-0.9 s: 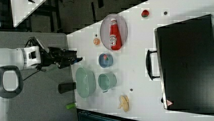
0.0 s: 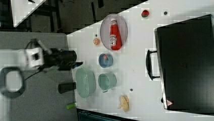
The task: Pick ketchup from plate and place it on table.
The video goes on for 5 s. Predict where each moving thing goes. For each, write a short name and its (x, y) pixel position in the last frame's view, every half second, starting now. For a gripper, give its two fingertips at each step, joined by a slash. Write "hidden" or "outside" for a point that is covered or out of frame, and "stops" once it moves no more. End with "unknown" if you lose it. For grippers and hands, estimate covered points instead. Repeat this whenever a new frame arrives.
red ketchup bottle: (115, 36) (115, 36) (115, 36) (115, 36) (115, 35) (114, 35) (112, 39) (102, 42) (90, 44) (102, 54) (119, 66)
robot gripper: (83, 63)/(81, 64) (104, 56)/(102, 56) (113, 48)/(110, 47) (117, 41)/(113, 39) (118, 38)/(114, 37) (119, 36)/(115, 35) (118, 40)/(114, 39) (109, 43)/(105, 42) (98, 44)/(94, 45) (110, 55)/(106, 56) (126, 68)/(122, 68)

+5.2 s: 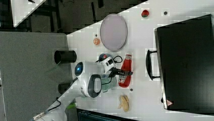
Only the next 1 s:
red ketchup bottle: (125, 71) (128, 70) (131, 70)
robot gripper: (133, 73)/(128, 73) (123, 62)/(115, 59) (114, 51)/(103, 46)

